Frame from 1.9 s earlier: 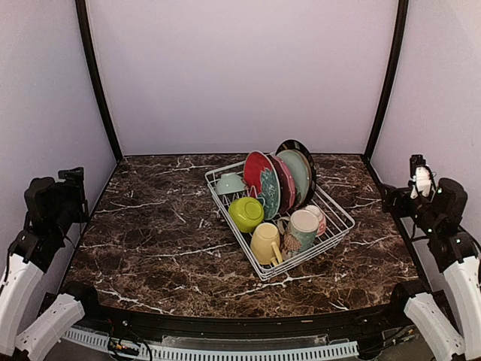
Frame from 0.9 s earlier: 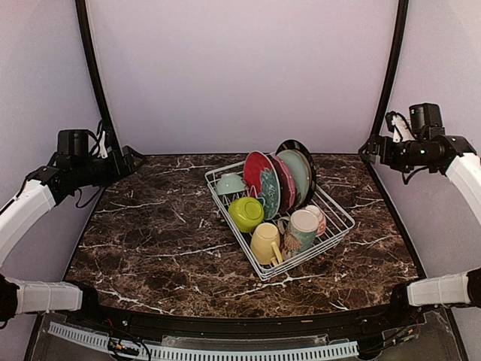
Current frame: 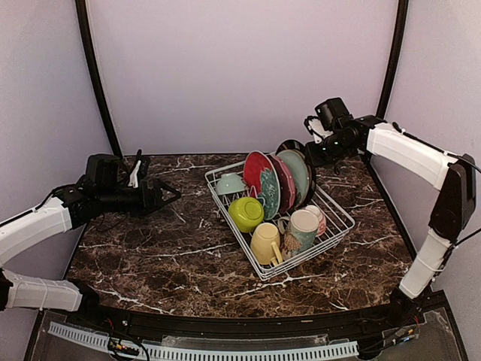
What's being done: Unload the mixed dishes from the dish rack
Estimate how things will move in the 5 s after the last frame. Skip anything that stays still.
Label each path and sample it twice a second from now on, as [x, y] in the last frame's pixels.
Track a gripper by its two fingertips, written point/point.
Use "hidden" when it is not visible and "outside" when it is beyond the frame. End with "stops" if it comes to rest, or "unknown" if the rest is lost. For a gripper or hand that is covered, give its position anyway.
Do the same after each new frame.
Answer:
cream plate with dark striped rim: [296, 173] [296, 173] [297, 172] [302, 169] [321, 148] [337, 133] [301, 135] [264, 137] [243, 140] [238, 142] [234, 152]
robot's left gripper: [164, 204]/[180, 195] [161, 202]/[178, 194] [160, 204]/[177, 195] [161, 207]/[178, 197] [163, 209]/[181, 198] [172, 199]/[187, 186] [190, 163]/[197, 150] [212, 159]/[218, 146] [212, 155]/[215, 148] [213, 157]/[216, 152] [212, 162]/[212, 161]
robot's right gripper: [306, 161]/[317, 159] [307, 165]/[314, 162] [308, 165]/[311, 164] [313, 161]/[315, 160] [333, 138]/[335, 137] [357, 127]/[359, 128] [320, 121]/[321, 122] [281, 132]/[282, 134] [267, 140]/[268, 142] [262, 143]/[263, 145] [259, 144]/[262, 149]

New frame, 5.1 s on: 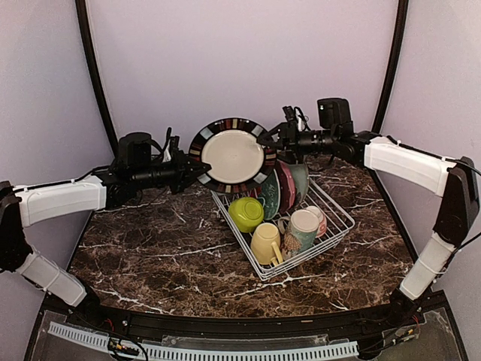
cream plate with dark striped rim: [232, 156] [176, 153] [151, 157] [147, 174] stops
robot's left gripper: [207, 168]/[208, 166] [156, 167]/[156, 165] [128, 171]/[128, 170] [134, 184]/[135, 182] [133, 184]/[135, 177] [123, 194]/[132, 177] [114, 199]/[127, 181] [146, 193]/[163, 181] [154, 188]/[171, 178] stops
robot's right gripper: [257, 141]/[264, 151] [266, 132]/[283, 145] [304, 134]/[333, 139] [317, 140]/[346, 141] [318, 142]/[347, 143] [315, 145]/[343, 147] [297, 158]/[323, 158] [270, 166]/[294, 163] [262, 174]/[274, 171] [267, 174]/[273, 172] [271, 170]/[273, 170]

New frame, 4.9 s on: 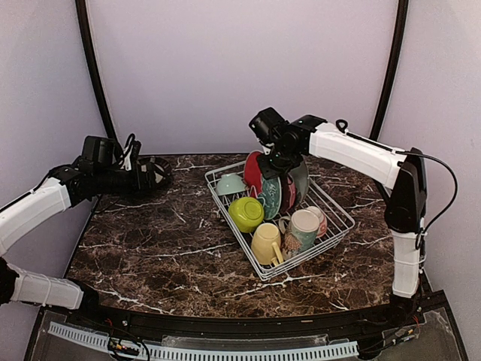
red plate with teal flower: [263, 185] [271, 178] [272, 165] [263, 155] [239, 160] [231, 160] [209, 169] [182, 169] [165, 168] [148, 167] [147, 167]
robot's left gripper: [150, 187]/[169, 178] [153, 186]/[172, 177] [156, 186]/[175, 177] [176, 175]/[189, 162] [202, 179]/[211, 166] [208, 173]/[209, 170] [195, 180]/[195, 178] [143, 174]/[144, 171] [131, 174]/[131, 172] [136, 176]/[136, 174] [133, 175]/[135, 166]
robot's right gripper: [271, 171]/[273, 170] [280, 162]/[282, 161] [284, 151]/[286, 150] [288, 138]/[290, 138] [265, 148]/[266, 149] [255, 152]/[256, 153] [264, 136]/[279, 147] [294, 138]/[315, 141] [304, 142]/[327, 143] [306, 135]/[329, 139] [303, 135]/[326, 139]

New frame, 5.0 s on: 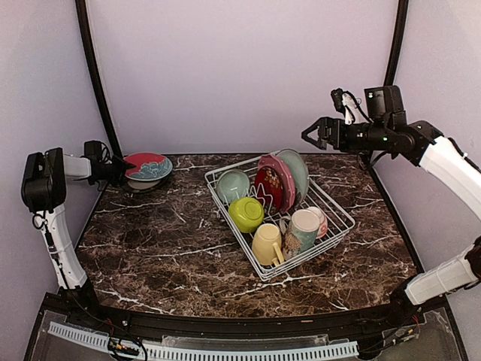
pink polka-dot plate: [277, 183] [277, 183] [277, 183] [277, 183] [277, 183] [277, 183] [277, 183] [276, 183] [276, 182] [281, 175] [295, 149]
robot's left gripper: [132, 176]/[136, 166] [121, 186]/[133, 170] [115, 184]/[129, 166] [147, 188]/[165, 174] [147, 184]/[162, 172] [148, 186]/[163, 175] [143, 189]/[160, 178] [145, 188]/[160, 177] [142, 186]/[155, 175] [139, 188]/[154, 177] [144, 189]/[159, 176]
robot's right gripper: [303, 135]/[326, 139] [305, 136]/[328, 140] [307, 135]/[331, 140] [291, 150]/[318, 150] [292, 166]/[320, 163] [280, 167]/[295, 163] [280, 175]/[291, 170] [280, 173]/[285, 170] [279, 171]/[284, 169] [282, 164]/[287, 161] [303, 135]/[308, 132]

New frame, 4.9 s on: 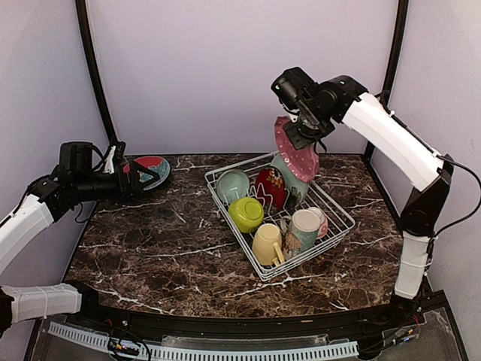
pink polka-dot plate: [296, 149] [286, 149] [252, 151] [232, 153] [226, 156] [173, 155] [155, 162] [145, 166] [145, 168] [143, 172] [143, 172]
robot's left gripper: [143, 190]/[158, 177] [160, 182]/[171, 166] [204, 183]/[213, 166] [210, 171]/[213, 165] [204, 172]/[205, 168] [151, 171]/[152, 166] [131, 173]/[132, 169] [133, 178]/[134, 174] [130, 179]/[134, 171] [126, 186]/[134, 172] [121, 187]/[135, 169]
robot's right gripper: [301, 137]/[307, 134] [298, 137]/[304, 136] [264, 143]/[268, 145] [251, 146]/[254, 149] [247, 135]/[260, 149] [273, 136]/[292, 145] [295, 127]/[316, 135] [297, 133]/[319, 142] [293, 136]/[315, 145] [288, 150]/[313, 156] [289, 161]/[318, 160]

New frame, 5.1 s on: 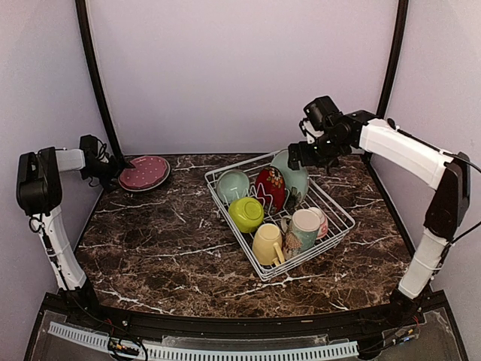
pale green plate with flower: [289, 179] [289, 179] [289, 179] [289, 178] [293, 167] [295, 146] [273, 142] [241, 147] [231, 148] [201, 146] [163, 142]
robot's left gripper: [121, 185]/[134, 167] [138, 156]/[154, 140] [167, 155]/[184, 144] [168, 155]/[184, 145] [169, 157]/[186, 147] [184, 161]/[202, 153] [207, 161]/[214, 144] [213, 166]/[217, 155] [211, 161]/[212, 159] [182, 159]/[183, 156] [134, 159]/[134, 156]
robot's right gripper: [290, 165]/[317, 163] [287, 171]/[305, 168] [293, 171]/[300, 169] [294, 170]/[297, 169] [303, 156]/[306, 156] [320, 139]/[323, 139] [285, 132]/[287, 134] [254, 146]/[255, 148] [252, 141]/[255, 147] [263, 126]/[275, 140] [273, 126]/[287, 139]

